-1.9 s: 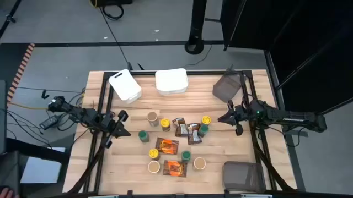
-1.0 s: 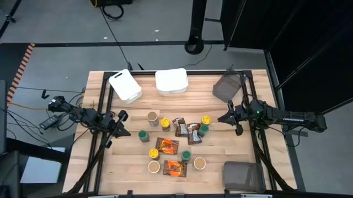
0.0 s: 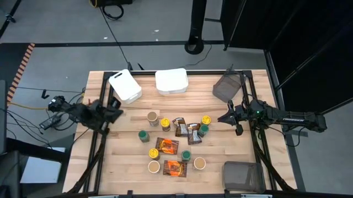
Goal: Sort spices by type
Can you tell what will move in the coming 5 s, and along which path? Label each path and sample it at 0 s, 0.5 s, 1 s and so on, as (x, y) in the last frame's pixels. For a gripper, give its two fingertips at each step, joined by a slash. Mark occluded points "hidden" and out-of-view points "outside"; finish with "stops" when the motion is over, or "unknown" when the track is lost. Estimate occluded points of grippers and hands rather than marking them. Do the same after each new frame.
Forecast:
robot's left gripper: (122, 111)/(122, 111) (111, 103)/(111, 103) (108, 101)/(108, 101) (105, 98)/(105, 98) (106, 94)/(106, 94) (111, 91)/(111, 91) (113, 91)/(113, 91) stops
robot's right gripper: (218, 120)/(217, 119) (238, 101)/(237, 100) (254, 96)/(253, 95) (261, 87)/(260, 86) (230, 87)/(230, 87) (218, 109)/(219, 106) (211, 122)/(211, 110) (206, 127)/(203, 115) (205, 124)/(204, 116) (205, 122)/(205, 118) (202, 120)/(203, 112)

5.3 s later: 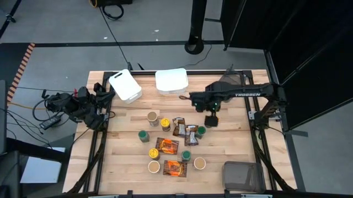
yellow-lidded spice jar: hidden (208, 119) (208, 119) hidden hidden hidden hidden (225, 93) stops
robot's right gripper: (212, 121)/(213, 108) (211, 124)/(212, 112) (211, 124)/(212, 115) (206, 118)/(207, 111) (216, 85)/(219, 78) (222, 81)/(227, 76) (219, 89)/(224, 85) (215, 89)/(224, 82) (219, 84)/(224, 77) (223, 96)/(228, 90) (221, 102)/(226, 96)

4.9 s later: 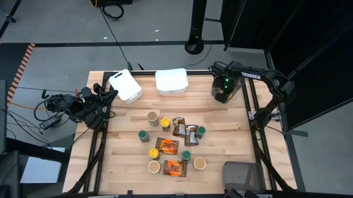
yellow-lidded spice jar: (224, 95) (223, 93) (222, 91) (223, 91) (222, 91) (223, 92) (225, 86) (228, 75) (232, 65) (225, 70) (215, 88)
robot's right gripper: (222, 101)/(227, 94) (219, 96)/(225, 90) (218, 88)/(224, 83) (219, 85)/(226, 81) (218, 91)/(226, 88) (218, 95)/(224, 92) (219, 93)/(224, 91) (230, 75)/(234, 71) (230, 65)/(228, 60) (225, 72)/(221, 68) (215, 91)/(210, 88)

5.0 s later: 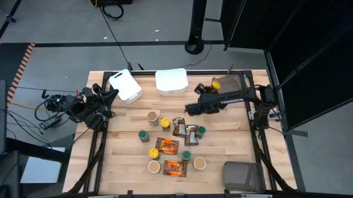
yellow-lidded spice jar: (215, 88) (221, 98) (220, 103) hidden hidden (225, 103) (232, 103) hidden hidden hidden (234, 106)
robot's right gripper: (215, 91)/(210, 88) (223, 102)/(218, 99) (223, 108)/(213, 101) (214, 121)/(211, 110) (221, 121)/(217, 110) (221, 116)/(216, 107) (220, 113)/(218, 106) (221, 113)/(221, 107) (233, 110)/(235, 102) (235, 112)/(236, 101) (235, 114)/(236, 108)

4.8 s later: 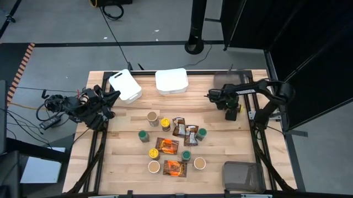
yellow-lidded spice jar: (234, 107) (234, 104) (227, 99) (220, 98) (220, 103) (219, 105) (218, 106) (219, 106) (220, 106) stops
robot's left gripper: (120, 92)/(121, 93) (120, 92)/(121, 93) (120, 92)/(121, 93) (120, 92)/(121, 93) (120, 92)/(121, 93) (121, 92)/(121, 93) (127, 96)/(128, 97) (131, 96)/(132, 97) (132, 97)/(132, 98) (131, 95)/(132, 96) (131, 94)/(131, 94)
robot's right gripper: (234, 113)/(236, 106) (235, 112)/(236, 106) (231, 101)/(227, 96) (222, 99)/(216, 96) (228, 104)/(219, 99) (225, 111)/(222, 101) (220, 105)/(231, 102) (220, 106)/(230, 110) (220, 102)/(227, 108) (220, 101)/(227, 107) (222, 97)/(229, 102)

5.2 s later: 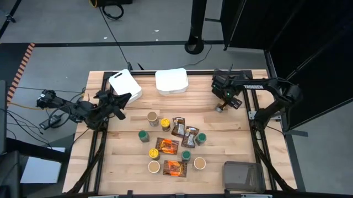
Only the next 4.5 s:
yellow-lidded spice jar: (223, 105) (218, 98) (213, 92) (208, 100) (205, 105) (203, 109) stops
robot's left gripper: (131, 94)/(131, 94) (132, 95)/(132, 96) (132, 96)/(133, 97) (133, 97)/(134, 98) (134, 99)/(134, 100) (134, 99)/(135, 100) (135, 100)/(136, 101) (135, 99)/(135, 99) stops
robot's right gripper: (221, 100)/(227, 104) (217, 103)/(223, 105) (209, 91)/(216, 90) (204, 98)/(209, 97) (199, 104)/(204, 101) (196, 106)/(204, 101) (194, 105)/(204, 98) (208, 96)/(219, 94) (234, 65)/(245, 64) (248, 76)/(254, 67)

